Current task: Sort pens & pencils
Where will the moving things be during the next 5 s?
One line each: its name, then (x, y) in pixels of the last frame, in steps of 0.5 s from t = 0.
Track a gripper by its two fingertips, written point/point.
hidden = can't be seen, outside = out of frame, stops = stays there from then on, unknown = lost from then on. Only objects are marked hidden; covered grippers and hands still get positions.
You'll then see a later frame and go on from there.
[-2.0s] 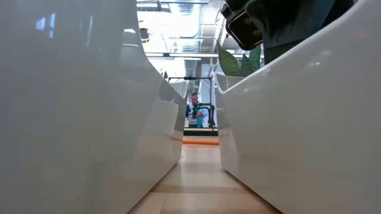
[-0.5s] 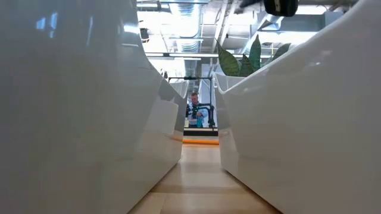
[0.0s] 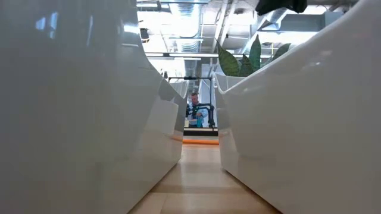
right gripper: (258, 15)/(262, 13) (262, 46)/(268, 44) (259, 65)/(268, 64) (257, 81)/(268, 81) (256, 86)/(267, 86) (256, 85)/(267, 85) stops

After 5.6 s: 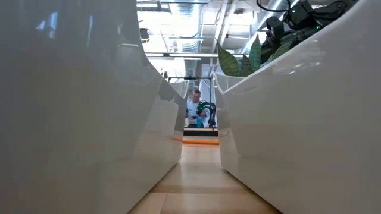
left gripper: outside outside outside outside outside outside outside outside (146, 92)/(134, 92) (170, 51)/(160, 53) (178, 6)/(170, 11)

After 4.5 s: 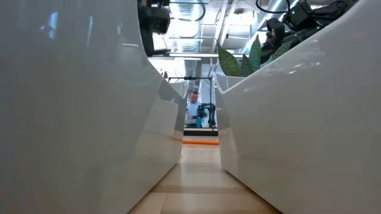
left gripper: (170, 51)/(160, 53) (178, 6)/(170, 11) outside (176, 40)/(168, 45) (146, 92)/(131, 89) (148, 92)/(135, 89) (149, 92)/(137, 89) (137, 83)/(123, 80) (120, 64)/(105, 61) (137, 62)/(122, 59) (119, 65)/(104, 62)
right gripper: (257, 83)/(268, 83) (257, 83)/(268, 83) (255, 80)/(266, 80) (244, 67)/(256, 70) (238, 61)/(250, 67) stops

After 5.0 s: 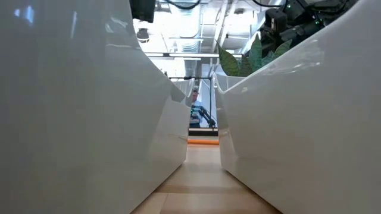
left gripper: (119, 65)/(104, 62) (104, 92)/(89, 89) (104, 101)/(89, 98) (104, 101)/(89, 98) outside outside outside outside outside outside outside

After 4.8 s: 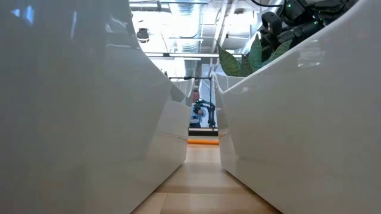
white plastic bin: (86, 109) (86, 109) (86, 109) (86, 109) (86, 109) (86, 109) (86, 109) (86, 108) (85, 104) (85, 100) (84, 93)
right gripper: (238, 65)/(250, 70) (238, 65)/(250, 70) (238, 65)/(250, 70) (238, 65)/(250, 70) (238, 65)/(250, 70) (238, 65)/(250, 70) (238, 65)/(250, 70) (238, 66)/(250, 70) (240, 68)/(252, 72) (242, 70)/(254, 73) (243, 72)/(255, 75)

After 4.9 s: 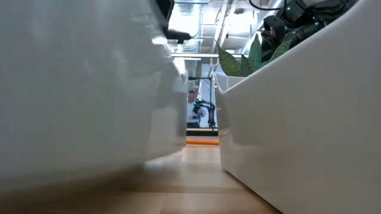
white plastic bin: (85, 96) (83, 81) (81, 79) (80, 80) (79, 82) (76, 100) (73, 122) (73, 126) stops
black marker: (160, 33) hidden hidden hidden (146, 79) (130, 85) (111, 91) (107, 93) stops
left gripper: (160, 53)/(149, 51) (146, 58)/(136, 58) (145, 60)/(137, 61) (149, 62)/(140, 63) (152, 63)/(143, 65) (155, 60)/(154, 54) (158, 57)/(167, 40) outside outside outside outside

